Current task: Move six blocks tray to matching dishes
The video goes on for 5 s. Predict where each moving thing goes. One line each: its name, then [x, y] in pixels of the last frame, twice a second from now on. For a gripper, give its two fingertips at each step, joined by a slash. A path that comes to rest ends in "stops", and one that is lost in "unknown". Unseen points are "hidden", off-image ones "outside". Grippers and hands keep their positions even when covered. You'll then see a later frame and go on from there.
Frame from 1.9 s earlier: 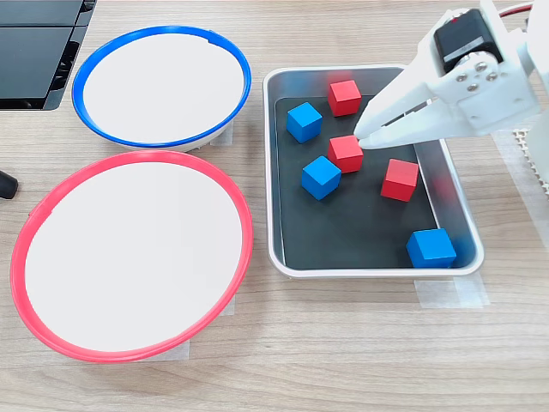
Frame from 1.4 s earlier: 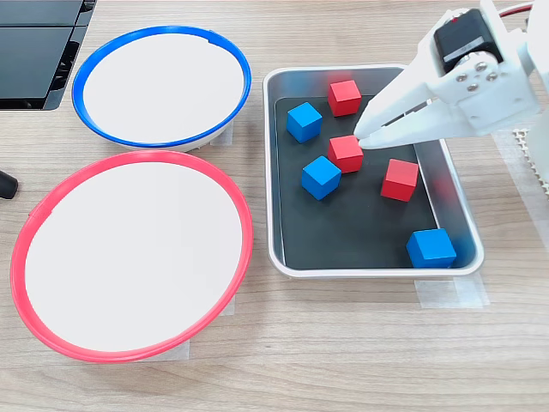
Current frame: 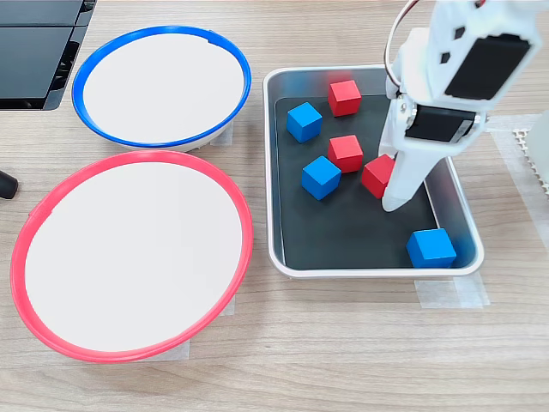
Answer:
red block: [380, 176] [393, 167] [282, 161] [156, 237] [117, 270] [117, 270] [117, 270] [115, 269] [110, 263] stops
red block: [345, 154] [345, 154] [345, 154] [345, 154] [346, 153] [349, 149] [295, 167] [174, 220] [148, 275] stops
blue block: [321, 178] [321, 178] [321, 178] [321, 178] [321, 178] [321, 178] [321, 178] [321, 178] [321, 178] [322, 176] [284, 126]
gripper: [379, 167]/[382, 203] [375, 164]/[377, 175] [236, 147]/[223, 154] [192, 185]/[173, 201] [352, 108]/[362, 135] [340, 142]/[349, 164] [367, 132]/[369, 145] [183, 210]/[165, 223] [334, 118]/[329, 124] [328, 163]/[304, 188] [314, 147]/[307, 155]

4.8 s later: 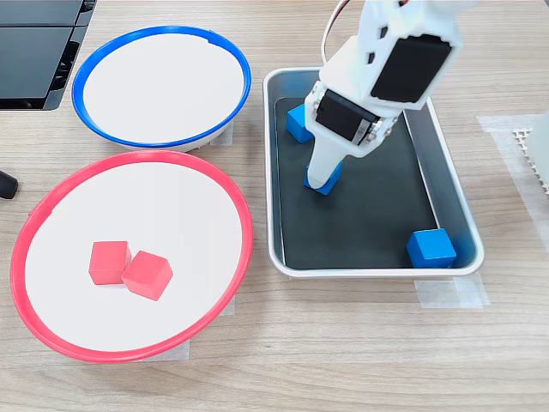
red block: hidden [344, 98] [344, 98] [344, 98] [344, 98] [346, 99] [346, 99] [346, 99] [346, 99] [346, 99] [336, 105]
blue block: [323, 174] [226, 53] [202, 80] [178, 107] [169, 118] [169, 118] [169, 118] [161, 117] stops
blue block: [304, 122] [304, 122] [307, 121] [310, 120] [311, 123] [259, 81] [178, 67] [175, 95] stops
gripper: [327, 172]/[320, 182] [231, 53]/[219, 55] [201, 71]/[173, 83] [329, 82]/[317, 96] [304, 116]/[289, 133] [269, 91]/[262, 98] [182, 71]/[169, 75] [270, 68]/[270, 69] [362, 82]/[359, 83] [370, 86]/[342, 94] [348, 97]/[338, 100]

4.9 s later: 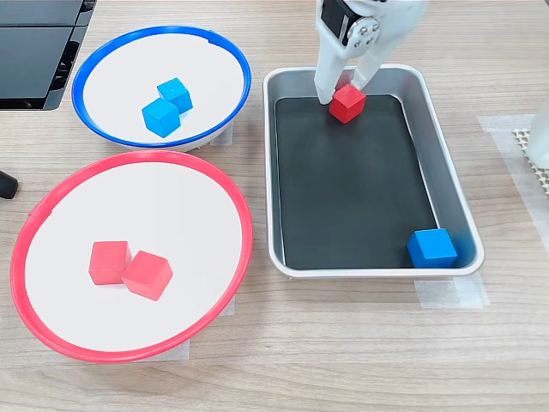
red block: [148, 275] [148, 275] [148, 275] [136, 276] stops
red block: [347, 103] [288, 115] [175, 234] [172, 290] stops
blue block: [431, 249] [431, 249] [431, 249] [431, 249] [431, 249] [431, 249] [431, 249] [431, 249] [399, 233] [367, 216] [335, 200]
gripper: [349, 96]/[329, 103] [290, 105]/[282, 113] [163, 210]/[147, 235] [318, 149]/[319, 150] [431, 158]/[431, 158] [470, 183]/[470, 183] [382, 206]/[383, 206] [436, 196]/[469, 198] [412, 233]/[447, 233] [409, 250]/[436, 250] [339, 201]/[350, 215]

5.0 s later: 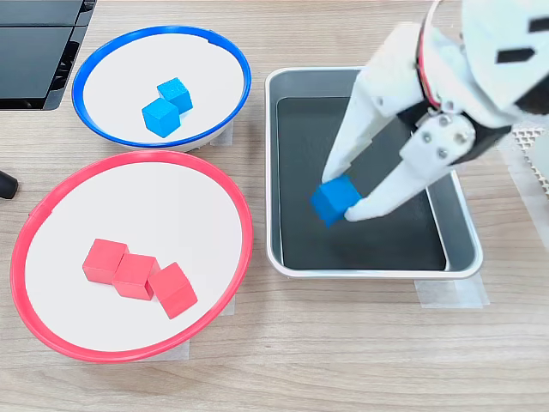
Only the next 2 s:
blue block: [161, 117] [144, 112] [137, 110] stops
blue block: [335, 200] [218, 142] [169, 119] [165, 119] [161, 118]
gripper: [339, 201]/[350, 215] [217, 39]/[205, 36] [252, 32]/[251, 32] [371, 109]/[371, 109] [374, 129]/[374, 129]

